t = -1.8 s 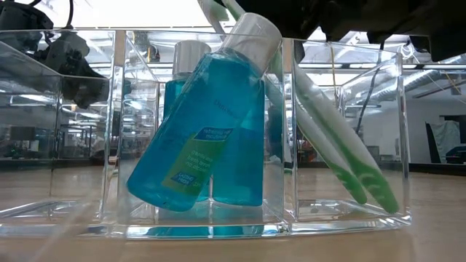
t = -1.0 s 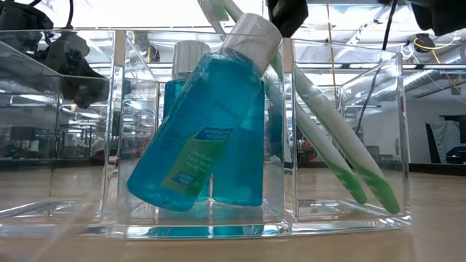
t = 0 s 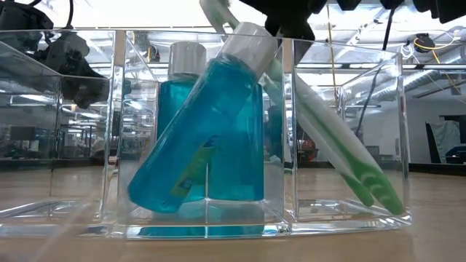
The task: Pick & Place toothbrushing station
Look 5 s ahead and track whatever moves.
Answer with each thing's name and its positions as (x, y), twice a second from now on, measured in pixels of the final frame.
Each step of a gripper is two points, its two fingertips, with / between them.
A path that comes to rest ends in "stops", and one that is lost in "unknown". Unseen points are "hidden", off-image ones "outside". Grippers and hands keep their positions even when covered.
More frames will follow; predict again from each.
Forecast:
robot's left gripper: (126, 95)/(125, 90) (126, 95)/(125, 90) (126, 95)/(125, 90) (126, 95)/(125, 90) (126, 95)/(125, 90) (126, 95)/(125, 90) (126, 95)/(125, 90) (130, 77)/(128, 73) (129, 52)/(127, 44) stops
robot's right gripper: outside outside (226, 51)/(234, 57) (240, 147)/(248, 151) (246, 167)/(253, 170) (238, 149)/(244, 155) (217, 126)/(221, 133) (251, 49)/(251, 60) (286, 58)/(286, 67) (233, 129)/(240, 130) (226, 164)/(233, 164)

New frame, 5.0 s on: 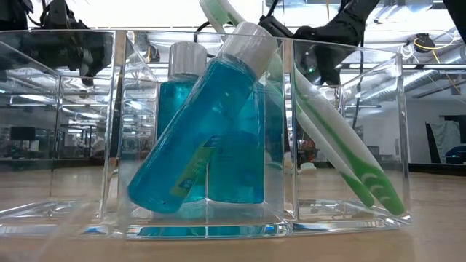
orange toothbrush in plastic wrap: hidden hidden hidden hidden (185, 24) (185, 24) (185, 18) (189, 8) (194, 9) (197, 10) (195, 12)
robot's left gripper: (129, 53)/(127, 44) (129, 53)/(127, 45) (129, 55)/(127, 46) (130, 56)/(127, 48) (132, 18)/(126, 10) (157, 11)/(153, 1) (177, 5)/outside outside outside outside outside
robot's right gripper: (226, 164)/(233, 164) (233, 168)/(235, 168) (219, 134)/(220, 134) (213, 82)/(214, 82) (195, 41)/(196, 41) (195, 39)/(196, 40) (195, 39)/(196, 40) (192, 17)/(193, 17) (193, 12)/(194, 13) (193, 12)/(194, 13) (193, 9)/(194, 9)

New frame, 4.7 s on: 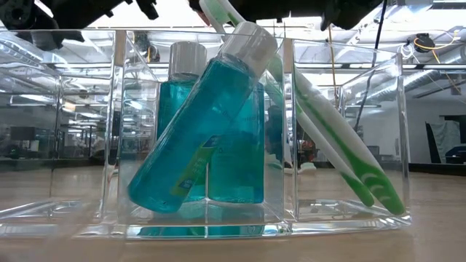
orange toothbrush in plastic wrap: (199, 11) (193, 13) (187, 15) (183, 16) hidden (99, 21) (95, 64) (91, 96) (90, 87) (91, 87) (97, 107)
robot's left gripper: outside outside outside outside outside outside outside outside outside outside (157, 10)/(156, 6)
robot's right gripper: (193, 8)/(194, 9) (193, 11)/(194, 11) (200, 20)/(204, 25) (272, 15)/(275, 27) (315, 22)/(314, 36) (323, 5)/(318, 20) stops

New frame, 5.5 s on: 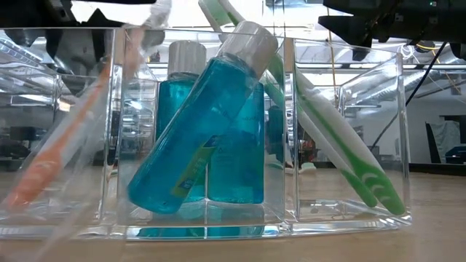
orange toothbrush in plastic wrap: (86, 111) (96, 113) stops
green and white toothbrush: (280, 169) (280, 169) (280, 169) (280, 169) (280, 169) (280, 169) (280, 169) (280, 169) (280, 169) (280, 162) (280, 140)
robot's left gripper: (162, 32)/outside outside (162, 41)/(165, 20) (167, 97)/(177, 91) (162, 108)/(174, 104) stops
robot's right gripper: (322, 6)/(318, 21) (322, 9)/(318, 24) (319, 23)/(316, 36) (307, 129)/(313, 135) (305, 169)/(314, 175) (274, 168)/(283, 172) (263, 166)/(273, 169) (270, 169)/(277, 169) (278, 175)/(284, 174) (282, 174)/(285, 174) (269, 143)/(271, 143)

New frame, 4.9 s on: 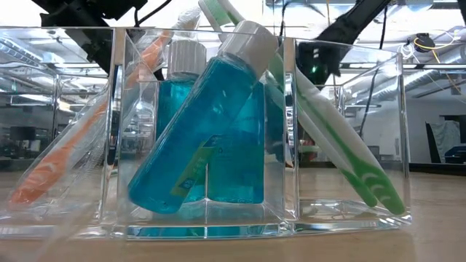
green and white toothbrush: (280, 148) (280, 86) (294, 43) (304, 36) (313, 34) (321, 33) (322, 34) (320, 43) (321, 56) (324, 68) (325, 73)
robot's right gripper: (272, 149)/(274, 149) (243, 98)/(245, 100) outside/(221, 4) outside outside outside outside outside outside outside outside

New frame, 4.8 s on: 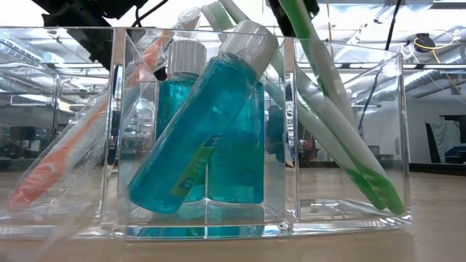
robot's left gripper: (165, 106)/(178, 99) (165, 106)/(178, 99) (165, 106)/(178, 99) (167, 103)/(179, 96) (167, 101)/(178, 96) (166, 130)/(175, 127) (152, 175)/(166, 180) (154, 186)/(157, 187) (154, 172)/(154, 172) (158, 117)/(158, 116) (181, 76)/(181, 76)
robot's right gripper: outside outside outside outside outside/(321, 8) (344, 46)/(340, 55) (344, 48)/(341, 55) (344, 51)/(341, 58) stops

